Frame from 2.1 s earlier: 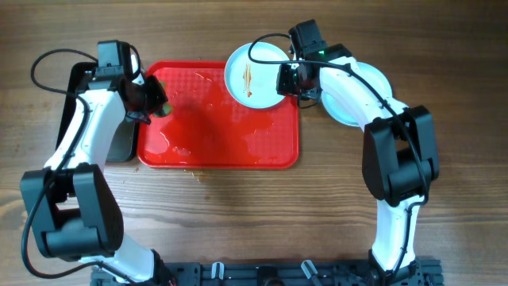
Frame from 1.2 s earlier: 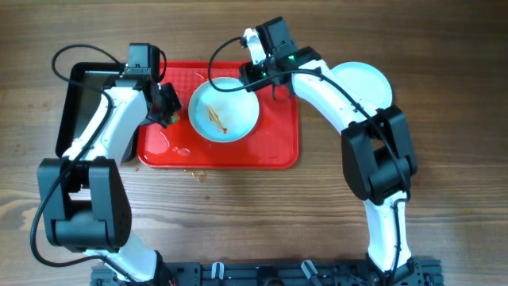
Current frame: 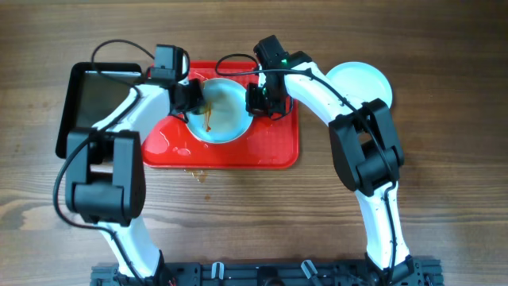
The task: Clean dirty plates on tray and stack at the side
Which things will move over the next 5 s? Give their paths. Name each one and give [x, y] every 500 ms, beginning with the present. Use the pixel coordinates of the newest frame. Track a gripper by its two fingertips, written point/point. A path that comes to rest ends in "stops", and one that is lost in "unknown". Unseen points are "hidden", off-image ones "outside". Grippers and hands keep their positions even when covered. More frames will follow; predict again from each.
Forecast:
light blue plate with sauce stain: [219, 110] [218, 111] [217, 112] [214, 111] [214, 111] [214, 111] [214, 105] [209, 108] [203, 117] [221, 91] [244, 58]
green and yellow sponge: [199, 101] [211, 113] [219, 123] [224, 113] [195, 111] [210, 115] [205, 102] [184, 91] [162, 86] [159, 88] [159, 90]
robot's left gripper: [196, 99]/[196, 99] [207, 105]/[207, 105] [204, 124]/[205, 124] [218, 106]/[219, 106] [193, 118]/[193, 118] [213, 108]/[213, 108] [187, 108]/[187, 108] [195, 87]/[195, 87] [155, 84]/[156, 83] [156, 90]/[156, 90] [156, 91]/[156, 91]
robot's right gripper: [251, 114]/[251, 114] [249, 114]/[249, 114] [248, 113]/[248, 113] [246, 114]/[246, 114] [246, 114]/[246, 114] [246, 114]/[246, 114] [246, 114]/[246, 114] [248, 112]/[248, 112] [236, 113]/[237, 114] [281, 62]/[281, 62] [276, 50]/[277, 50]

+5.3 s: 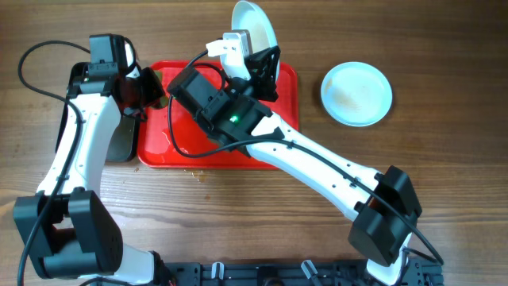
light blue plate with sauce stain: [256, 41] [224, 107] [215, 121] [209, 109] [206, 101] [209, 95] [209, 96] [205, 105] [233, 96] [261, 64] [265, 73]
green and yellow sponge: [159, 91] [159, 91] [159, 91] [167, 94] [181, 102] [190, 95] [186, 81] [166, 82] [155, 85] stops
robot's left gripper: [156, 91]/[156, 91] [156, 91]/[156, 91] [156, 91]/[156, 91] [156, 91]/[156, 91] [186, 110]/[186, 110] [183, 90]/[183, 90] [212, 87]/[212, 87] [152, 81]/[152, 81] stops
robot's right gripper: [276, 48]/[276, 48] [264, 103]/[264, 103] [225, 90]/[240, 85] [240, 102]/[241, 102] [240, 104]/[240, 104] [239, 103]/[239, 103] [242, 102]/[242, 102] [237, 104]/[239, 104] [272, 80]/[272, 80] [284, 64]/[284, 64] [258, 87]/[259, 87]

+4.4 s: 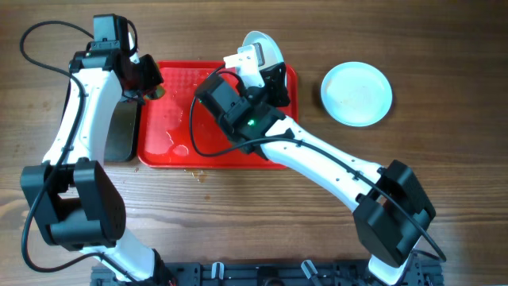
light blue plate with sauce stain: [264, 63] [252, 71] [314, 77] [356, 91] stops
green and yellow sponge: [155, 85] [155, 85] [155, 85] [155, 85] [103, 103] [106, 115] [109, 125] stops
robot's left gripper: [152, 83]/[152, 83] [152, 83]/[152, 83] [152, 83]/[152, 83] [151, 84]/[152, 84] [100, 102]/[100, 102] [93, 132]/[125, 114] [60, 104]/[99, 81] stops
robot's right gripper: [283, 64]/[283, 64] [268, 74]/[268, 74] [340, 68]/[341, 68] [388, 103]/[393, 106] [330, 76]/[355, 84] [299, 81]/[325, 84] [311, 39]/[351, 43] [373, 49]/[427, 56] [363, 134]/[407, 132] [357, 146]/[399, 143] [357, 146]/[399, 143]

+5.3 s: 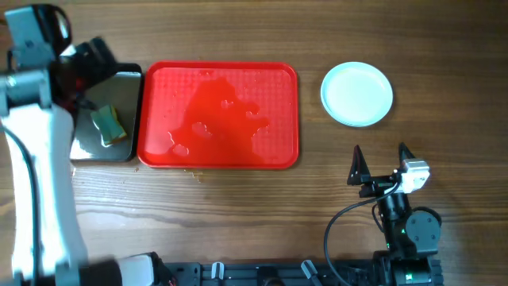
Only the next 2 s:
robot's left gripper: [66, 74]/[110, 54] [89, 131]/[137, 120] [108, 153]/[152, 145] [111, 152]/[154, 145] [118, 155]/[161, 149]

